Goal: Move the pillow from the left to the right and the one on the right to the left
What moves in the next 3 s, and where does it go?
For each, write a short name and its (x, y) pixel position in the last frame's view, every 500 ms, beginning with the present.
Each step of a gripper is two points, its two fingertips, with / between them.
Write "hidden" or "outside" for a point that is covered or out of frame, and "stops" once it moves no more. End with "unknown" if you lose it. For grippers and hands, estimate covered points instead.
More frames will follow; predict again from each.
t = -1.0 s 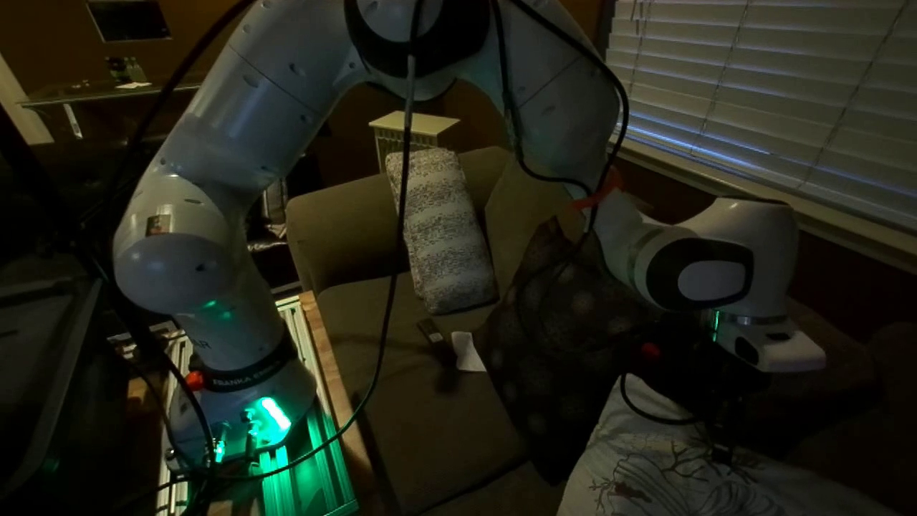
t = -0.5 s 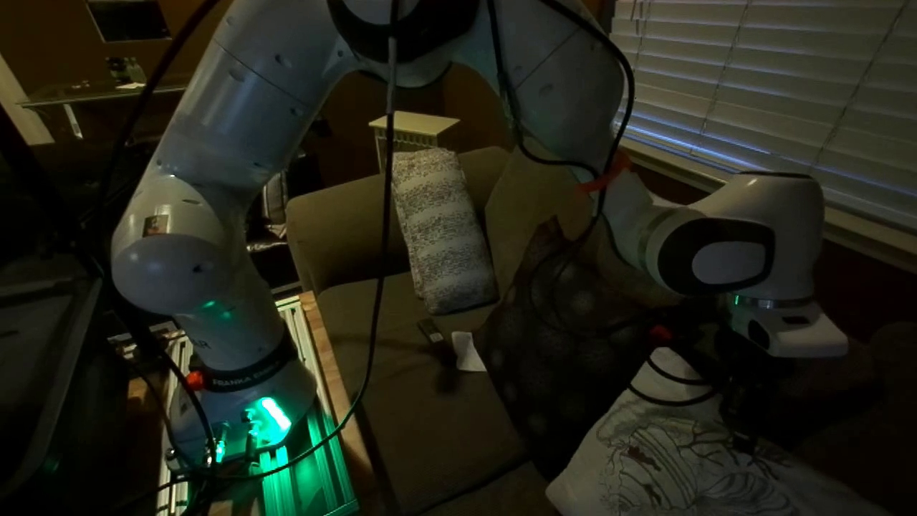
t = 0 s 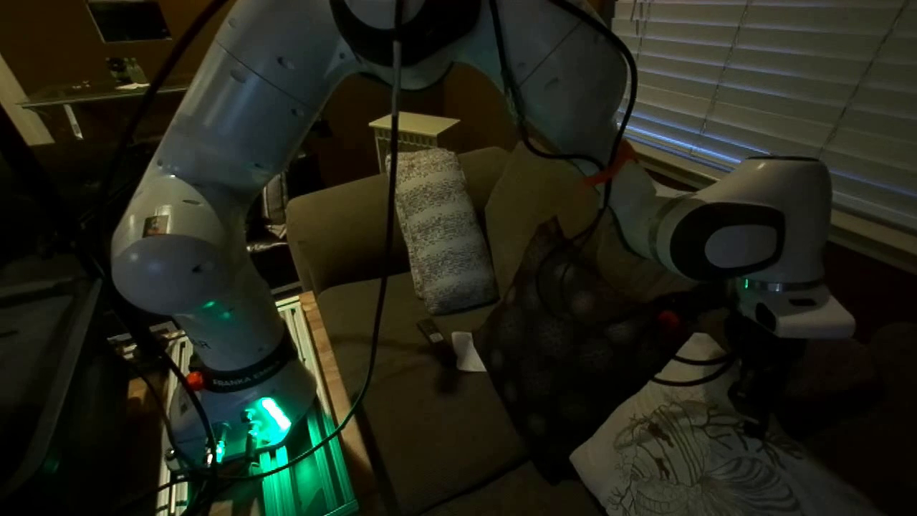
gripper: (757, 435)/(758, 434) (771, 437)/(771, 437) (765, 436)/(765, 436) (768, 418)/(768, 418) (769, 408)/(766, 401) (797, 381)/(776, 367) (778, 326)/(741, 306)

